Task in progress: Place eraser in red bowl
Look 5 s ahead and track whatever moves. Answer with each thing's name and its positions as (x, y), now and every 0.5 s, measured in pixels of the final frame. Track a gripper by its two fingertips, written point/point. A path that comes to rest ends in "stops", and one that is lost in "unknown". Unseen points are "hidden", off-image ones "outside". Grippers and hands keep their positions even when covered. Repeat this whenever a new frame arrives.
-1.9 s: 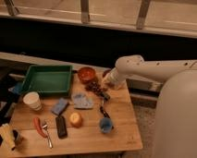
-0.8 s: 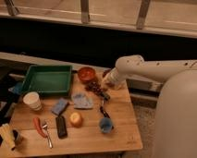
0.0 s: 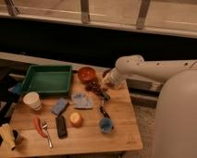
robot's right gripper: (104, 81)/(118, 88) (102, 81)/(116, 87) (90, 91)/(106, 93) (76, 100)/(93, 100) (76, 100)/(92, 100) (64, 100)/(80, 98) (58, 105)/(74, 102) (56, 109)/(72, 104) (54, 116)/(70, 112) (54, 119)/(69, 115) (59, 120)/(65, 118)

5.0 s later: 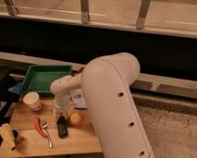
black eraser: (62, 127) (66, 121) (74, 100) (77, 92) (79, 83) (78, 73) (76, 64) (78, 64) (83, 66) (86, 68) (87, 69)
orange-red apple: (76, 119) (76, 119) (84, 113) (85, 115) (85, 116) (86, 119) (86, 122) stops
robot's right gripper: (59, 120)/(65, 118) (65, 113)/(66, 112) (75, 92)/(77, 92) (80, 80)/(82, 80) (81, 79)/(82, 79) (83, 63)/(84, 63) (79, 53)/(80, 54) (81, 55)/(83, 55) (88, 57)/(89, 57) (88, 61)/(93, 62) (87, 61)/(94, 62)

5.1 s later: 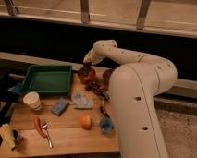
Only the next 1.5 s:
robot's right gripper: (88, 61)/(93, 62) (88, 61)/(93, 62) (83, 59)/(98, 63) (83, 59)/(99, 63)

